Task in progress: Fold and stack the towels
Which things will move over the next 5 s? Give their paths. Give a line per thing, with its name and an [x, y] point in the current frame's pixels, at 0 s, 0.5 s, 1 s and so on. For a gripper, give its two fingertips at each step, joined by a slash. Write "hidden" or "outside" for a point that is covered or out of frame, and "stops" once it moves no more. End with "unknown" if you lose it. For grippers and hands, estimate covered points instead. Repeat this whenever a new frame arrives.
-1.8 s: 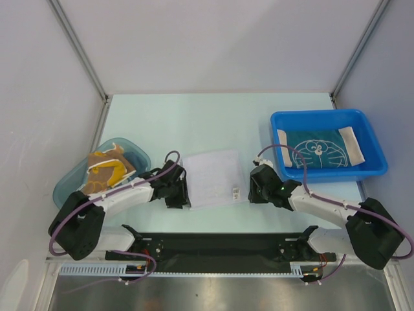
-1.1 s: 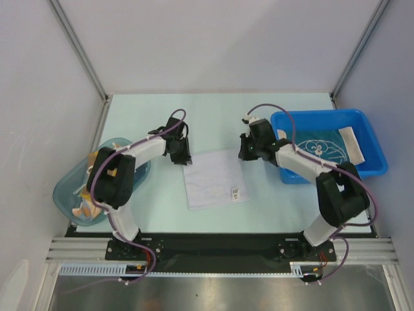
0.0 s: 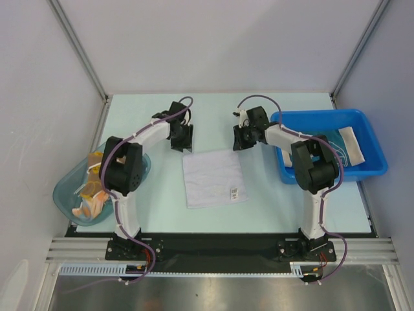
robot's left gripper: [183, 151]/[191, 151] [183, 152]/[190, 153] [181, 154]/[186, 156] [185, 156]/[185, 156] [187, 145]/[187, 145] [185, 147]/[185, 147] [184, 167]/[184, 167] [184, 183]/[184, 183] [183, 187]/[185, 188] [182, 186]/[188, 187] [179, 191]/[189, 190]
robot's right gripper: [234, 149]/[236, 148] [233, 142]/[238, 139] [235, 150]/[237, 148] [235, 149]/[235, 149] [238, 143]/[238, 143] [243, 146]/[243, 146] [244, 164]/[244, 164] [245, 177]/[245, 177] [245, 182]/[246, 181] [245, 187]/[249, 187] [242, 189]/[248, 189]

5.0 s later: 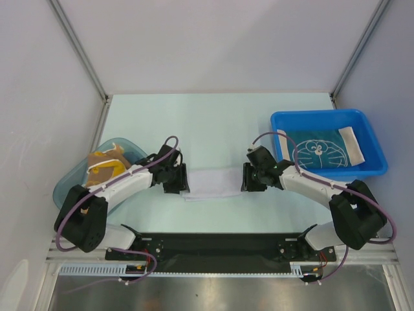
robot's left gripper: [179, 192]/[189, 190] [184, 195]/[188, 194] [187, 195]/[187, 195] [186, 194]/[186, 194] [191, 197]/[191, 197] [189, 200]/[189, 200] [185, 194]/[185, 194] [176, 196]/[184, 195] [187, 181]/[195, 179] [189, 188]/[197, 185] [190, 202]/[197, 200]
robot's right gripper: [242, 189]/[248, 190] [241, 188]/[245, 188] [238, 189]/[243, 190] [242, 190]/[242, 190] [249, 186]/[249, 186] [248, 189]/[248, 189] [246, 192]/[246, 192] [246, 192]/[251, 193] [235, 177]/[239, 177] [233, 178]/[241, 177] [233, 188]/[247, 188]

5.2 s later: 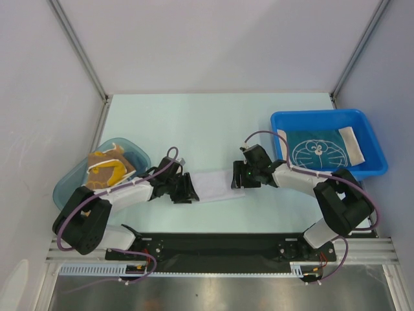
white towel: [213, 186] [217, 183] [238, 166] [265, 150] [283, 147] [300, 143] [309, 142] [312, 143] stops
yellow and brown bear towel: [106, 171] [106, 171] [106, 171] [106, 171] [106, 171] [106, 171] [106, 171] [106, 171] [107, 166] [109, 160] [153, 118]
robot's left gripper: [191, 202]/[198, 199] [191, 202]/[198, 199] [177, 157]/[188, 155] [175, 174]/[185, 171] [178, 177]/[188, 175] [185, 158]/[196, 156] [185, 151]/[196, 149] [170, 144]/[183, 141] [103, 154]/[114, 144] [112, 168]/[112, 168] [158, 91]/[158, 91]
robot's right gripper: [232, 187]/[243, 186] [236, 188]/[236, 188] [245, 164]/[245, 164] [279, 139]/[279, 139] [317, 133]/[317, 133] [324, 134]/[324, 134] [331, 139]/[331, 139] [333, 135]/[349, 138] [269, 113]/[291, 115] [244, 123]/[265, 122] [242, 118]/[263, 117]

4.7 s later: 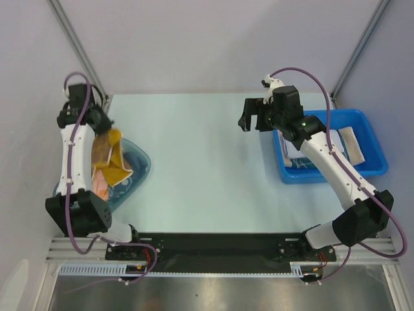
yellow and brown bear towel: [109, 157] [182, 110] [211, 179] [210, 181] [210, 182] [210, 183] [193, 177] [186, 176] [187, 180] [190, 181] [193, 180]
robot's left gripper: [108, 130]/[108, 130] [193, 146]/[193, 146] [182, 190]/[193, 188] [210, 143]/[220, 144] [217, 153]/[224, 155] [224, 155]/[224, 155] [192, 135]/[192, 135] [176, 141]/[176, 141] [186, 145]/[186, 145] [211, 155]/[216, 153] [204, 153]/[211, 157]
robot's right gripper: [240, 122]/[261, 121] [246, 122]/[267, 120] [238, 148]/[255, 147] [240, 143]/[252, 143] [245, 146]/[255, 146] [247, 147]/[256, 147] [235, 143]/[243, 143] [202, 139]/[211, 139] [198, 146]/[208, 147] [224, 145]/[235, 149] [223, 162]/[233, 167]

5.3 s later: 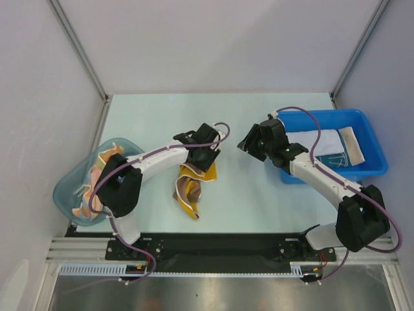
yellow and brown bear towel: [193, 180] [193, 180] [193, 178] [193, 175] [193, 175] [204, 163] [219, 148] [229, 159] [241, 144] [223, 135] [219, 143]
robot's left gripper: [199, 164]/[207, 169] [201, 171]/[207, 175] [196, 150]/[196, 150] [194, 151]/[194, 151] [195, 151]/[195, 151] [196, 147]/[196, 147] [202, 115]/[202, 115] [196, 130]/[196, 130] [204, 93]/[204, 93] [189, 86]/[189, 86] [197, 124]/[197, 124]
robot's right gripper: [239, 146]/[248, 151] [241, 149]/[250, 155] [219, 162]/[229, 167] [210, 164]/[219, 167] [212, 167]/[218, 169] [227, 165]/[227, 165] [249, 117]/[249, 117] [267, 127]/[267, 127] [269, 73]/[269, 73] [237, 83]/[237, 83] [244, 104]/[244, 104]

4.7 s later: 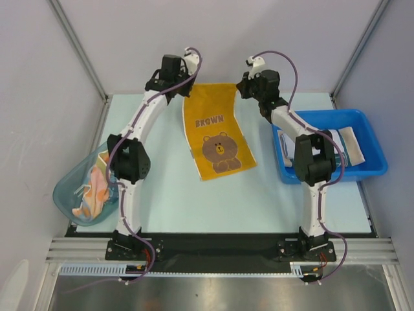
yellow and brown bear towel: [216, 132] [221, 148] [224, 150] [223, 150] [222, 151] [221, 152] [221, 152] [220, 154] [220, 163] stops
robot's left gripper: [191, 89]/[191, 89] [200, 136]/[200, 136] [205, 157]/[205, 157] [205, 159]/[205, 159] [206, 170]/[206, 170] [202, 175]/[207, 178] [189, 169]/[196, 169] [168, 155]/[175, 154] [171, 172]/[177, 171] [181, 178]/[185, 177] [183, 183]/[187, 182]
robot's right gripper: [238, 85]/[238, 85] [246, 115]/[246, 115] [251, 139]/[251, 139] [253, 139]/[253, 139] [253, 151]/[253, 151] [258, 150]/[262, 149] [243, 151]/[250, 150] [243, 162]/[252, 162] [243, 178]/[252, 179] [247, 185]/[252, 186] [245, 188]/[247, 188]

